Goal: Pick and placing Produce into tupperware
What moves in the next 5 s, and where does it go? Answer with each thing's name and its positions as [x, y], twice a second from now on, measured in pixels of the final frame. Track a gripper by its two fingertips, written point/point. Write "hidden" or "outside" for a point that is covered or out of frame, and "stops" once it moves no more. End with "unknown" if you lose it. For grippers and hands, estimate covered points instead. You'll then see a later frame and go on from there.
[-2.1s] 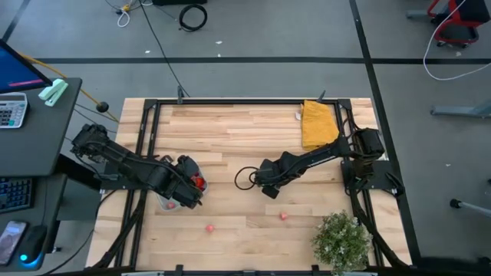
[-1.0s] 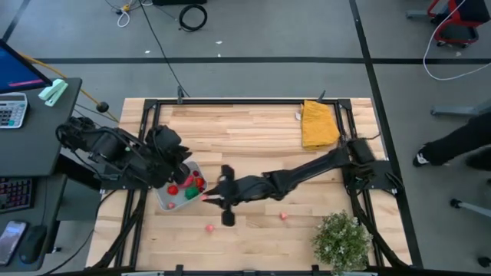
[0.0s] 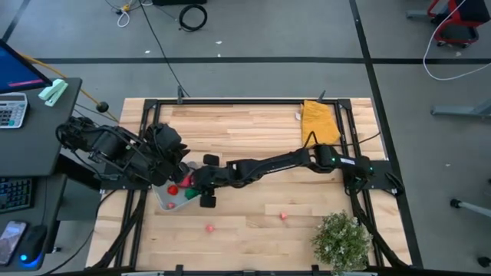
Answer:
robot's right gripper: [195, 187]/[196, 178] [259, 209]/[260, 201] [288, 235]/[288, 225] [283, 223]/[283, 211] [281, 223]/[282, 213] [285, 221]/[286, 212] [283, 221]/[284, 216] [236, 214]/[236, 210] [204, 194]/[204, 190] [184, 188]/[185, 183] [190, 181]/[192, 173]

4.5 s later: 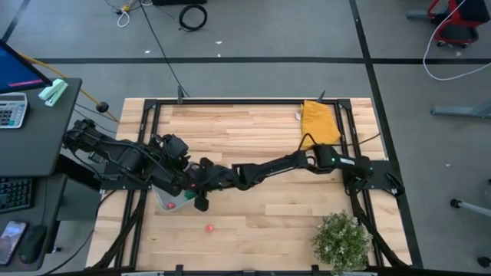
clear plastic tupperware: [180, 186] [187, 187] [196, 189] [207, 190] stops
robot's left gripper: [188, 154]/[191, 157] [187, 154]/[190, 156] [190, 170]/[193, 173] [207, 212]/[209, 215] [202, 221]/[203, 223] [211, 234]/[212, 235] [206, 232]/[207, 233] [201, 229]/[206, 235] [207, 220]/[213, 228] [207, 225]/[210, 229] [211, 224]/[213, 226]
robot's right gripper: [184, 188]/[185, 183] [190, 181]/[192, 173] [235, 201]/[236, 194] [258, 215]/[259, 206] [274, 224]/[276, 215] stops

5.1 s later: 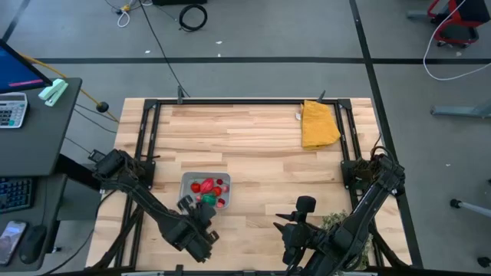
robot's left gripper: [209, 215]/[210, 217] [195, 187]/[198, 189] [204, 188]/[208, 192] [197, 183]/[203, 192] [186, 172]/[192, 182] [162, 147]/[166, 155] [200, 196]/[199, 207] [211, 183]/[207, 194] [197, 167]/[194, 178] [219, 159]/[216, 170] [202, 160]/[197, 171]
robot's right gripper: [274, 222]/[277, 213] [274, 222]/[277, 213] [275, 222]/[277, 213] [275, 222]/[277, 213] [305, 200]/[307, 191] [327, 201]/[328, 192] [318, 217]/[315, 209] [298, 205]/[294, 198] [312, 184]/[308, 177] [312, 183]/[308, 177] [316, 182]/[312, 176]

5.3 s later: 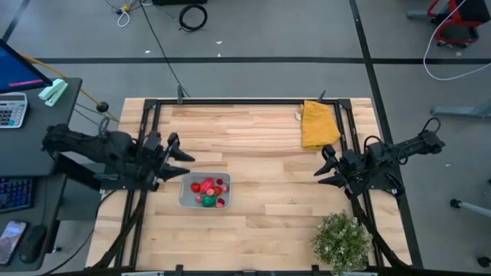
robot's left gripper: [195, 158]/[191, 169] [193, 170]/[188, 179] [186, 162]/[181, 172] [186, 161]/[181, 171] [187, 163]/[182, 172] [193, 167]/[190, 176] [195, 172]/[193, 180] stops

